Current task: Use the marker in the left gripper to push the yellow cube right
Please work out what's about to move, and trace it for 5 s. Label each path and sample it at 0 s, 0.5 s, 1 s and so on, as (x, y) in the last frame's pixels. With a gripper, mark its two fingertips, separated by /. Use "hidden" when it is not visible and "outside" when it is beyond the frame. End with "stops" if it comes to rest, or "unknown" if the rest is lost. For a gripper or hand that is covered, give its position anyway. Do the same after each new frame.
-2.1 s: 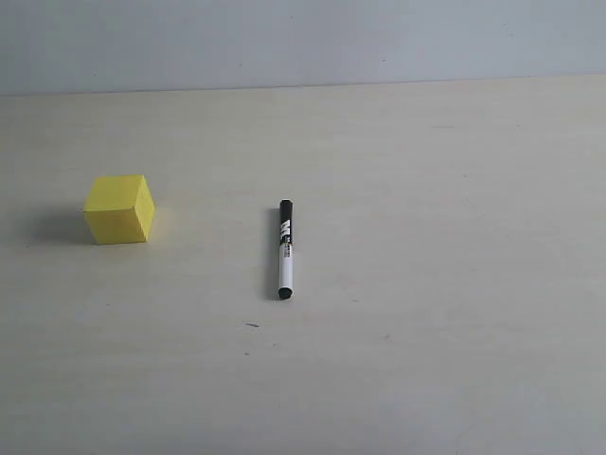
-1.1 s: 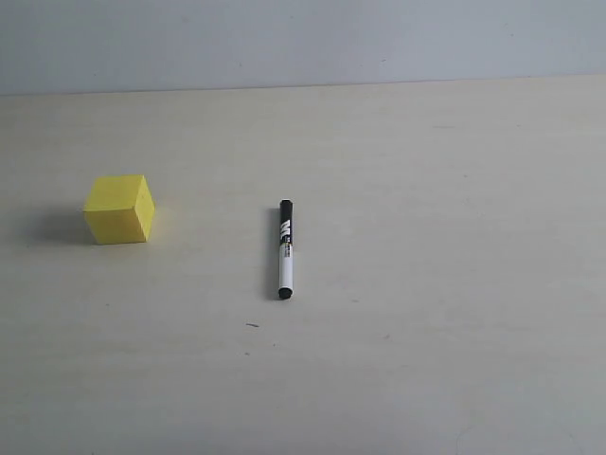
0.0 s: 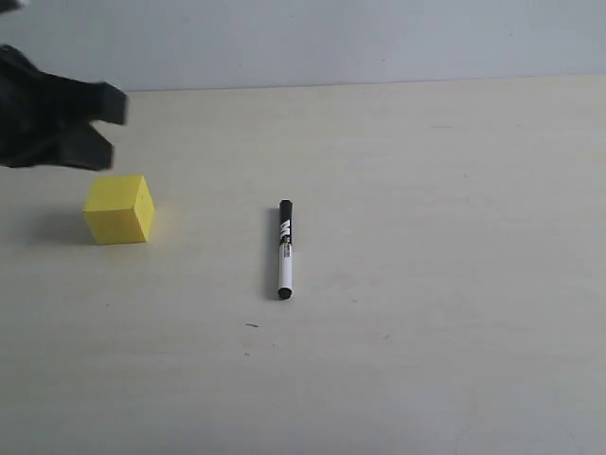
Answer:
black and white marker: (285, 249) (285, 249) (285, 249) (285, 249) (286, 249) (190, 178) (62, 85) hidden (5, 149) (15, 207) (9, 207)
robot's left gripper: (103, 163)/(104, 163) (258, 230)/(259, 231) (267, 260)/(308, 269) (265, 265)/(305, 272) (264, 266)/(303, 273) (241, 210)/(259, 218) outside outside outside outside outside

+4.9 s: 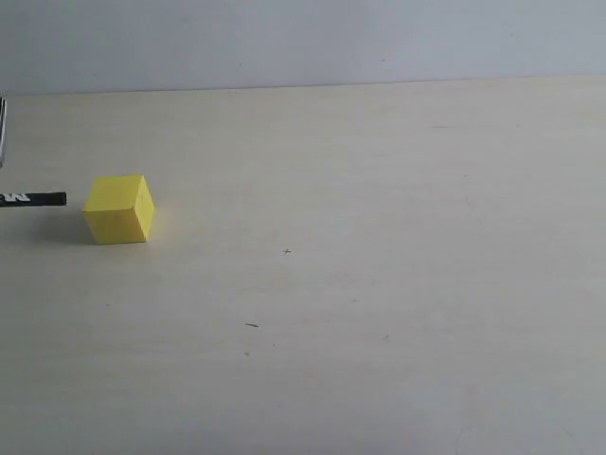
black and white marker: (9, 200) (12, 222) (32, 220) (73, 210) (59, 190) (118, 195) (175, 193) (169, 192) (200, 190) (229, 192) (266, 193)
yellow cube: (119, 209) (119, 209) (131, 207) (162, 203) (184, 198) (231, 196) (270, 195) (277, 194) (314, 191) (332, 193) (345, 197)
robot's left gripper: outside outside (35, 216)/(30, 231) (15, 208)/(11, 223) (27, 188)/(26, 203) (123, 198)/(120, 213) (165, 194)/(162, 210) (123, 196)/(121, 211) (196, 181)/(195, 197) (211, 175)/(210, 191) (217, 186)/(216, 202)

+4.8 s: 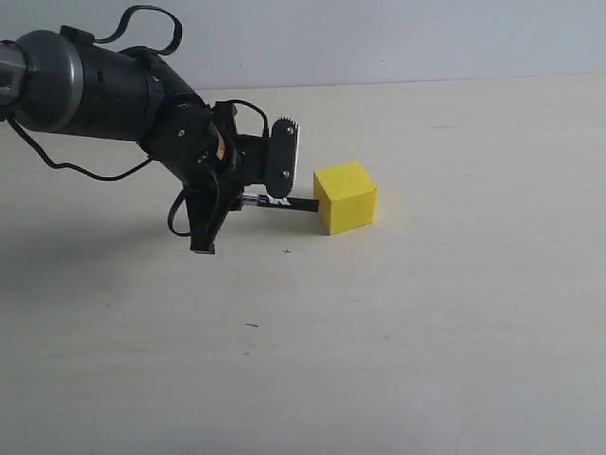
black and white marker: (263, 200) (269, 183) (255, 175) (240, 184) (263, 199) (271, 212) (233, 190) (206, 175) (276, 194) (275, 198) (348, 201)
yellow cube: (345, 197) (345, 197) (345, 197) (345, 197) (349, 197) (359, 195) (364, 194) (364, 194) (386, 194) (401, 193) (433, 192)
robot's left gripper: (237, 193)/(234, 209) (227, 173)/(227, 189) (244, 162)/(246, 177) (199, 186)/(200, 202) (252, 191)/(255, 205) (250, 207)/(252, 222) (181, 176)/(183, 191) (176, 170)/(177, 185) (250, 194)/(251, 209) (255, 196)/(256, 211) (319, 198)/(322, 213)

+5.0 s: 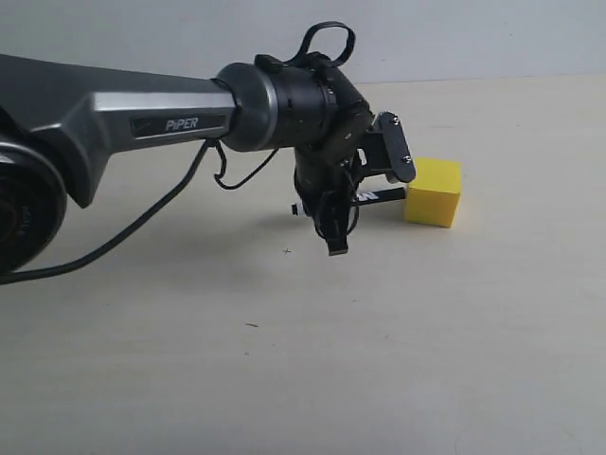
black and white marker: (348, 201) (344, 203) (352, 212) (370, 225) (345, 194) (319, 178) (295, 213) (287, 210) (282, 198) (283, 217) (283, 240)
yellow cube: (433, 192) (436, 192) (442, 192) (449, 193) stops
robot's left gripper: (319, 198)/(322, 213) (281, 197)/(284, 212) (319, 218)/(322, 234) (343, 223)/(346, 238) (340, 225)/(344, 241) (289, 184)/(305, 193) (286, 235)/(304, 235) (275, 231)/(292, 230) (276, 212)/(294, 213) (272, 239)/(289, 241) (275, 258)/(293, 259)

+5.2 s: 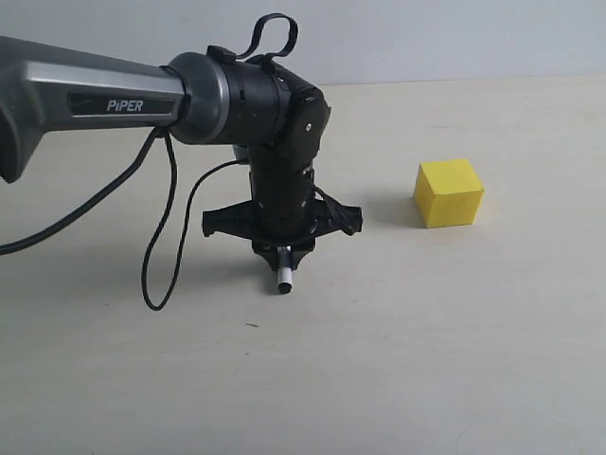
robot's left gripper: (275, 265)/(293, 265) (267, 268)/(302, 267) (233, 238)/(317, 260) (291, 167)/(298, 171) (155, 155)/(157, 156) (52, 113)/(53, 115) outside outside stops

